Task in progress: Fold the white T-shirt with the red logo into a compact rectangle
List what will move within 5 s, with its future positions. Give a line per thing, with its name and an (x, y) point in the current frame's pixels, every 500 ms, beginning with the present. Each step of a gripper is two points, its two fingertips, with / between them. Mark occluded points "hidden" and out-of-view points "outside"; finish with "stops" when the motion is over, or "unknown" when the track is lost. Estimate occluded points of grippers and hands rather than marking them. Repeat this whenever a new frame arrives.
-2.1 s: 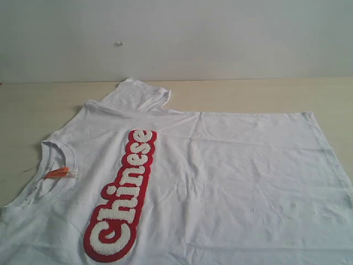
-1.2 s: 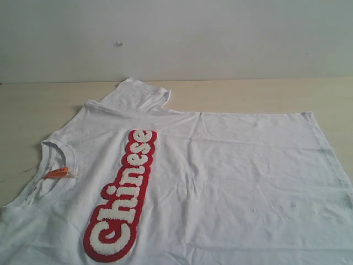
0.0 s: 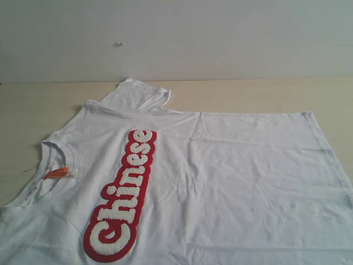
robot's left gripper: outside outside outside outside outside outside outside outside (12, 150)/(13, 151) (34, 203)/(34, 203) (49, 200)/(45, 236)
robot's right gripper: outside outside outside outside outside outside outside outside (349, 114)/(350, 114) (323, 185)/(323, 185) (317, 209)/(319, 177)

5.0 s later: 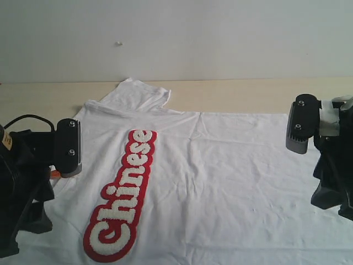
robot's left gripper: (48, 202)/(45, 232) (62, 182)/(65, 245) (65, 183)/(71, 244) (69, 160)/(58, 226) (41, 133)/(29, 186) (66, 152)/(51, 195) (67, 155)/(52, 199) (70, 150)/(59, 193) (73, 159)/(56, 202) (77, 157)/(60, 198) (80, 157)/(64, 198)
robot's right gripper: (317, 206)/(319, 180) (313, 215)/(318, 160) (313, 210)/(318, 155) (337, 207)/(332, 149) (338, 192)/(330, 141) (324, 194)/(314, 151) (328, 215)/(320, 174) (318, 191)/(318, 151) (323, 170)/(316, 121) (334, 184)/(321, 136) (334, 208)/(315, 164)

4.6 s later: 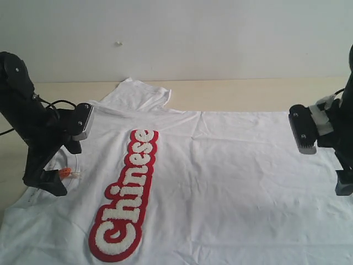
white T-shirt with red logo: (185, 188) (186, 188) (188, 188) (188, 187) (173, 170) (152, 140) (148, 121) (153, 158) (158, 194) (173, 237) (165, 215)
robot's left gripper: (79, 155)/(64, 196) (80, 157)/(64, 198) (81, 162)/(66, 203) (80, 178)/(77, 187) (59, 141)/(57, 145) (24, 85)/(23, 89) (2, 65)/(0, 70) outside outside outside outside
robot's right gripper: (341, 193)/(323, 147) (333, 209)/(316, 165) (329, 191)/(328, 189) (327, 187)/(327, 186) (326, 123)/(325, 121) (348, 82)/(348, 80) outside outside outside outside (334, 144)/(334, 142)

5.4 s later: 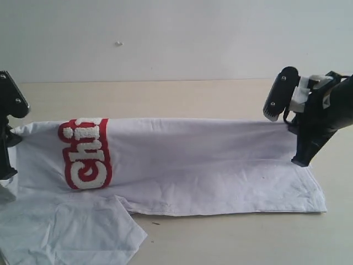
white T-shirt with red logo: (142, 180) (134, 177) (129, 177) (128, 177) (128, 177) (128, 176) (127, 173) (145, 169) (141, 170) stops
robot's left gripper: (15, 139)/(17, 143) (37, 123)/(39, 126) (28, 116)/(33, 122) outside/(7, 85) (55, 103)/(55, 103) (15, 126)/(15, 127) (8, 101)/(8, 101) (67, 158)/(67, 158) (60, 163)/(60, 163) (46, 163)/(46, 164) (53, 221)/(55, 250)
robot's right gripper: (294, 130)/(295, 128) (262, 141)/(272, 122) (255, 136)/(272, 106) (251, 133)/(274, 108) (252, 108)/(271, 91) (245, 139)/(245, 139) (246, 140)/(246, 140) (248, 136)/(249, 136) (261, 128)/(261, 128) (262, 133)/(262, 132) (262, 140)/(262, 140)

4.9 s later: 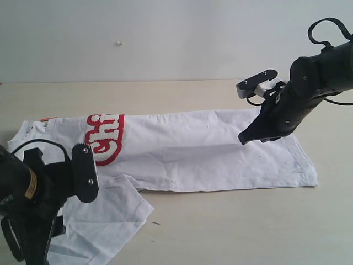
white T-shirt with red logo: (141, 171) (141, 171) (141, 171) (141, 172) (149, 167) (156, 162) (163, 156) stops
robot's left gripper: (57, 208)/(60, 236) (56, 242)/outside outside outside (64, 221)/(64, 226) (83, 115)/(83, 120) (111, 124)/(112, 136) (100, 117)/(102, 122) (106, 134)/(107, 134) (51, 127)/(51, 127) outside/(17, 141)
robot's right gripper: (261, 139)/(262, 139) (263, 145)/(263, 145) (264, 147)/(264, 147) (264, 147)/(264, 147) (263, 147)/(263, 147) (262, 146)/(262, 146) (262, 146)/(262, 146) (262, 146)/(262, 146) (262, 140)/(262, 140) (292, 122)/(293, 122) (297, 130)/(297, 130)

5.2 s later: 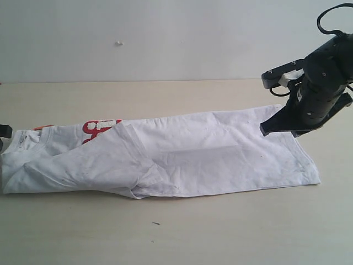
white T-shirt with red logo: (163, 156) (163, 156) (165, 156) (170, 155) (180, 151) (199, 151) (219, 150) (238, 150) (240, 152) stops
robot's left gripper: outside/(3, 147) outside/(13, 146) (1, 165)/(25, 158) (45, 153)/(48, 151) (64, 113)/(65, 110) (107, 71)/(107, 68) (204, 44)/(206, 41) (272, 79)/(276, 77) (272, 57)/(284, 43) (192, 128)/(204, 127) (176, 154)/(190, 154)
robot's right gripper: (294, 133)/(294, 133) (292, 134)/(292, 134) (289, 139)/(289, 139) (289, 139)/(289, 138) (289, 139)/(289, 138) (298, 136)/(298, 136) (339, 134)/(340, 134) (342, 131)/(342, 131) (351, 124)/(351, 124) (302, 134)/(302, 134) (298, 149)/(298, 149)

